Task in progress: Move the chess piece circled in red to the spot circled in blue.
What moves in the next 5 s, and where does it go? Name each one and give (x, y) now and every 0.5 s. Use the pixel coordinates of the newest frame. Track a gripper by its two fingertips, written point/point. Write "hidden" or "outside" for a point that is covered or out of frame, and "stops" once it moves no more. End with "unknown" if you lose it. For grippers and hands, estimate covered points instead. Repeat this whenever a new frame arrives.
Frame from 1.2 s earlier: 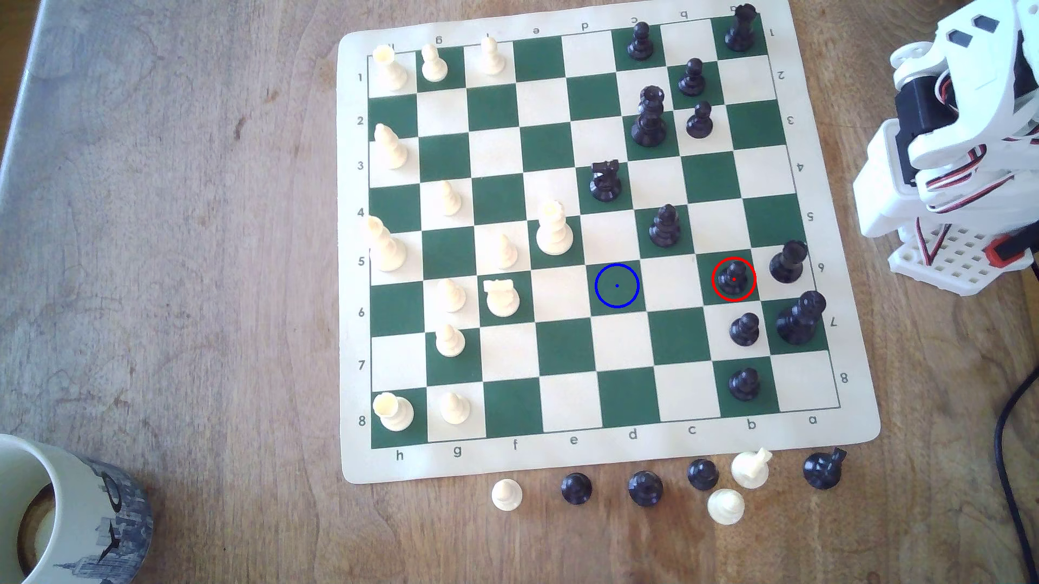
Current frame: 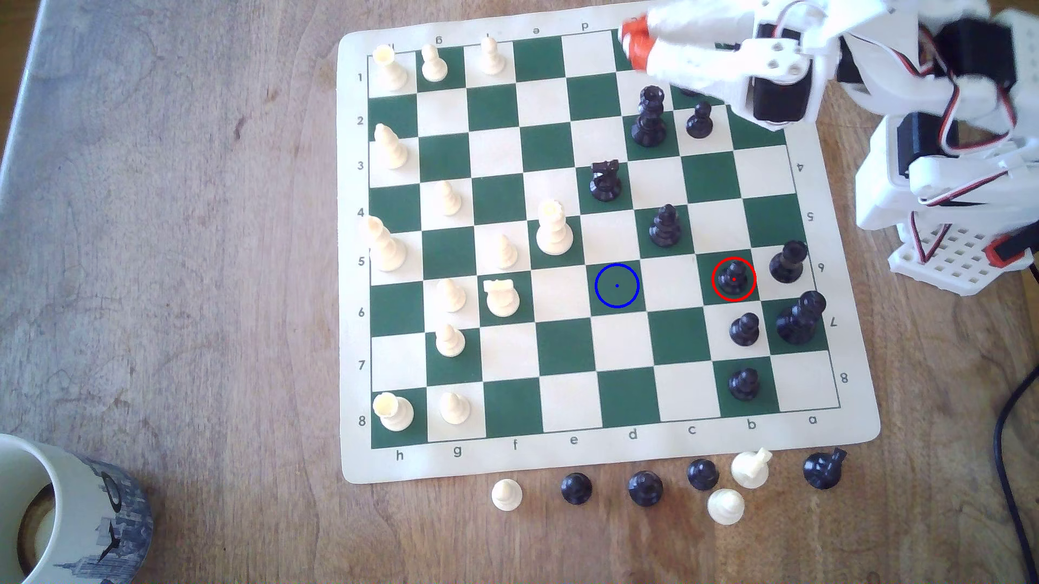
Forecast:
black pawn: (732, 279) (732, 279) (732, 279) (732, 279) (732, 279) (732, 279) (732, 279) (732, 279) (718, 269) (672, 251) hidden
gripper: (625, 58)/(625, 58) (700, 173)/(700, 173) (744, 225)/(739, 204) (739, 268)/(734, 246) (741, 278)/(736, 257) (728, 286)/(723, 264) (726, 287)/(721, 267) (727, 287)/(723, 272) (737, 277)/(735, 268) (672, 256)/(670, 246) (615, 282)/(614, 273)

